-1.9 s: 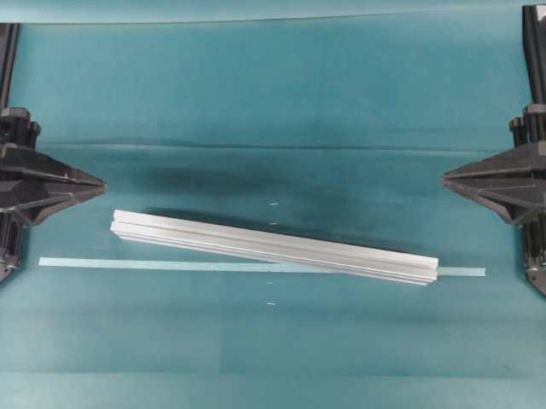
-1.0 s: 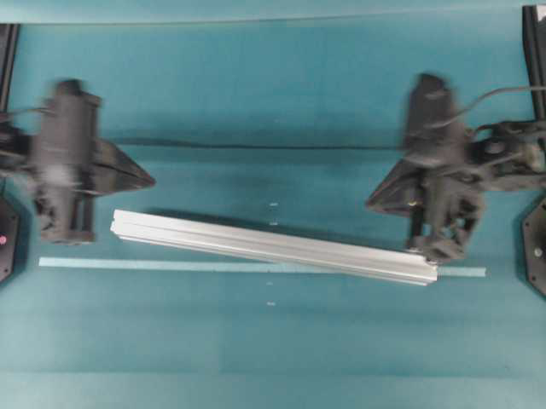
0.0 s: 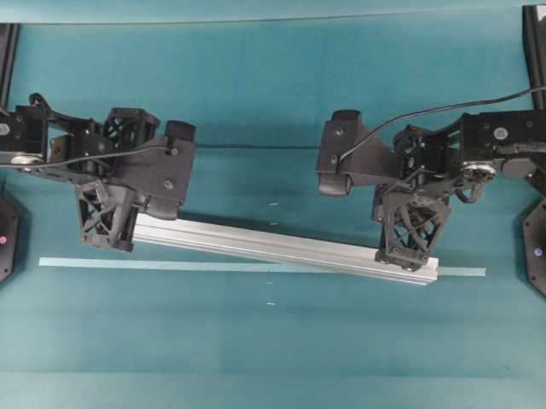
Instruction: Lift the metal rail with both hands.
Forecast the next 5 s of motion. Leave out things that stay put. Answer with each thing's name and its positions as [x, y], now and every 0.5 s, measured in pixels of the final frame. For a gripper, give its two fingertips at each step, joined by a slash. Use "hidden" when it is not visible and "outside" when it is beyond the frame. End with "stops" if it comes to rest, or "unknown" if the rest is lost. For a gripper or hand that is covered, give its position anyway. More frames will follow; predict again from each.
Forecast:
robot's left gripper: [186, 202]/[185, 204] [176, 213]/[176, 215] [190, 213]/[190, 216] [196, 196]/[184, 246] [194, 200]/[178, 260] [197, 204]/[187, 261] [206, 205]/[198, 259] [205, 212]/[198, 264] [202, 234]/[199, 252] [202, 238]/[199, 255] [194, 230]/[191, 248]
robot's right gripper: [371, 228]/[372, 224] [396, 239]/[396, 235] [383, 259]/[383, 255] [368, 264]/[372, 244] [362, 281]/[375, 227] [363, 291]/[373, 238] [366, 291]/[374, 240] [361, 293]/[370, 243] [361, 282]/[367, 253] [360, 282]/[364, 261] [359, 269]/[364, 247]

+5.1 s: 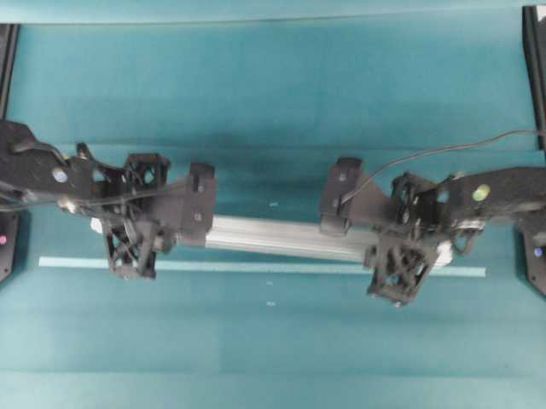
silver metal rail: [272, 238] [274, 217] [273, 198] [274, 190] [273, 191] [274, 210] [275, 232] [269, 243] [269, 246] stops
robot's left gripper: [193, 227]/[190, 246] [177, 203]/[174, 224] [168, 193]/[167, 216] [162, 188]/[162, 211] [161, 185]/[161, 208] [176, 209]/[175, 229] [189, 226]/[189, 244] [184, 234]/[183, 252] [189, 237]/[189, 254] [194, 238]/[194, 256] [199, 239]/[199, 256]
robot's right gripper: [361, 266]/[367, 244] [384, 250]/[389, 223] [398, 226]/[401, 198] [403, 219]/[406, 190] [400, 220]/[403, 191] [381, 240]/[385, 215] [373, 254]/[375, 232] [366, 265]/[367, 244] stops

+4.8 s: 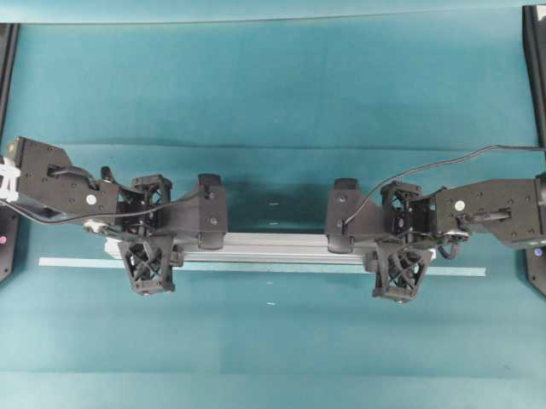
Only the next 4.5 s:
robot's left gripper: [196, 239]/[196, 256] [200, 240]/[200, 257] [199, 241]/[199, 259] [195, 223]/[197, 274] [200, 213]/[199, 268] [188, 193]/[184, 254] [177, 181]/[171, 246] [149, 164]/[142, 234] [125, 143]/[119, 217] [124, 143]/[118, 217]
robot's right gripper: [366, 268]/[368, 247] [367, 268]/[369, 247] [366, 270]/[368, 245] [363, 287]/[370, 238] [346, 269]/[355, 219] [341, 241]/[349, 186] [349, 231]/[355, 173] [369, 213]/[373, 150] [394, 208]/[396, 142] [395, 207]/[397, 142]

